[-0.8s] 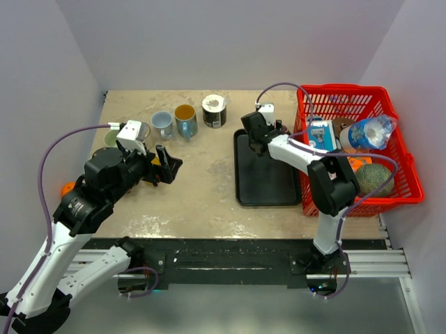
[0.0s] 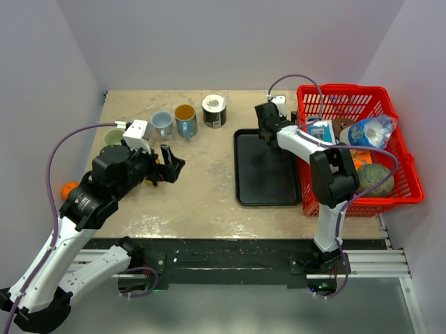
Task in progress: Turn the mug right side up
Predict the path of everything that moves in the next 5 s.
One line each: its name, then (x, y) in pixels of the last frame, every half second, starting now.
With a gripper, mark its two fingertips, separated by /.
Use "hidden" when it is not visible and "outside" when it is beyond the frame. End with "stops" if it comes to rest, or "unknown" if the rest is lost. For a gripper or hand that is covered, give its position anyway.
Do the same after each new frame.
brown mug: hidden (277, 140) (273, 141) (266, 146) (255, 142) (235, 130) (207, 129) (195, 134) (191, 136) (185, 144) hidden
robot's left gripper: (159, 155)/(184, 161) (160, 154)/(185, 159) (161, 156)/(186, 161) (167, 161)/(190, 166) (182, 170)/(202, 175) (197, 157)/(212, 164) (203, 155)/(214, 160) (197, 149)/(203, 151) (197, 150)/(198, 150) (186, 156)/(188, 155) (177, 172)/(180, 172)
robot's right gripper: (272, 133)/(294, 132) (268, 131)/(289, 130) (269, 132)/(282, 132) (264, 136)/(278, 138) (252, 139)/(265, 143) (244, 114)/(254, 119) (206, 125)/(213, 133) (199, 126)/(203, 135) (196, 128)/(200, 136) (194, 140)/(210, 150) (214, 146)/(234, 155)

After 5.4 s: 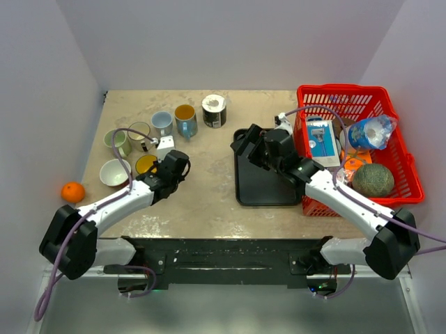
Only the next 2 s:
robot's left gripper: (171, 172)/(173, 171) (172, 169)/(174, 168) (171, 168)/(183, 166) (168, 160)/(191, 156) (149, 155)/(176, 154)
robot's right gripper: (232, 145)/(251, 155) (235, 146)/(254, 156) (236, 149)/(256, 158) (240, 153)/(260, 161) (265, 146)/(288, 151)

